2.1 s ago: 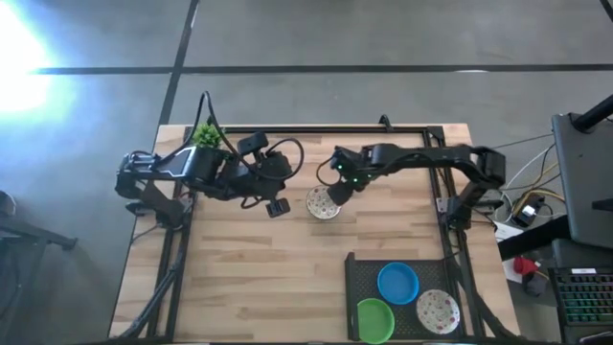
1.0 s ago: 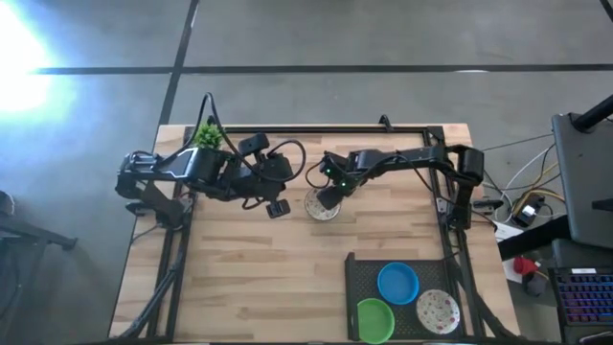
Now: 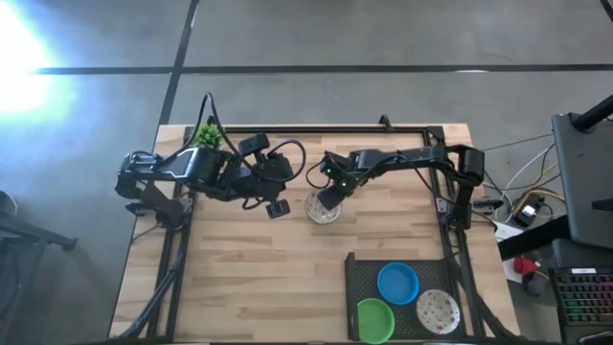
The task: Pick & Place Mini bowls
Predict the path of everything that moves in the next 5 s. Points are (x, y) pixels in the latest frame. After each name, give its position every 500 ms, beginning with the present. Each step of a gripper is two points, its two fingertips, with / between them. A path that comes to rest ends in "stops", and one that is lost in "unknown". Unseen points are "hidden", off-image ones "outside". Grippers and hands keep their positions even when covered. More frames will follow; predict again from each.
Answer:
white floral mini bowl: (323, 206) (325, 207) (335, 201) (355, 213) (381, 238) (407, 264) (423, 276) (437, 287) (446, 297) (441, 305) (439, 306)
robot's right gripper: (333, 198)/(334, 198) (335, 199)/(335, 199) (338, 191)/(338, 191) (366, 193)/(366, 193) (393, 210)/(393, 209) (409, 246)/(409, 245) (429, 267)/(429, 266) (436, 270)/(436, 269) (443, 277)/(443, 276) (435, 288)/(435, 288) (438, 291)/(438, 291)

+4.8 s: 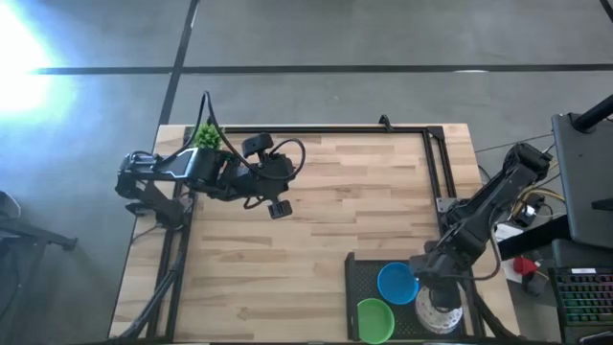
robot's left gripper: (294, 168)/(296, 172) (294, 168)/(296, 172) (294, 168)/(296, 172) (294, 168)/(296, 172) (294, 168)/(296, 172) (295, 170)/(296, 174) (295, 170)/(296, 173) (277, 158)/(277, 158) (265, 161)/(265, 161) (236, 158)/(236, 158) (204, 152)/(204, 152)
robot's right gripper: (436, 290)/(436, 289) (437, 290)/(437, 290) (436, 291)/(436, 291) (436, 294)/(436, 290) (440, 303)/(439, 295) (443, 308)/(443, 308) (436, 289)/(436, 289) (416, 251)/(416, 251) (437, 202)/(437, 202) (456, 184)/(456, 184) (463, 175)/(463, 175)

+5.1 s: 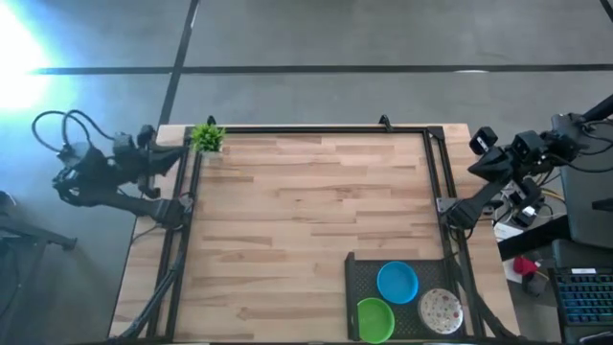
robot's left gripper: (201, 153)/(201, 153) (176, 145)/(176, 145) (165, 141)/(165, 141) (183, 151)/(183, 151) (211, 169)/(211, 169) (229, 181)/(229, 181) (233, 184)/(233, 184) (240, 192)/(240, 192) stops
robot's right gripper: (465, 173)/(465, 172) (468, 165)/(468, 165) (466, 161)/(466, 161) (454, 172)/(454, 172) (434, 191)/(434, 191) (414, 209)/(414, 209) (404, 213)/(404, 213) (398, 218)/(398, 218) stops

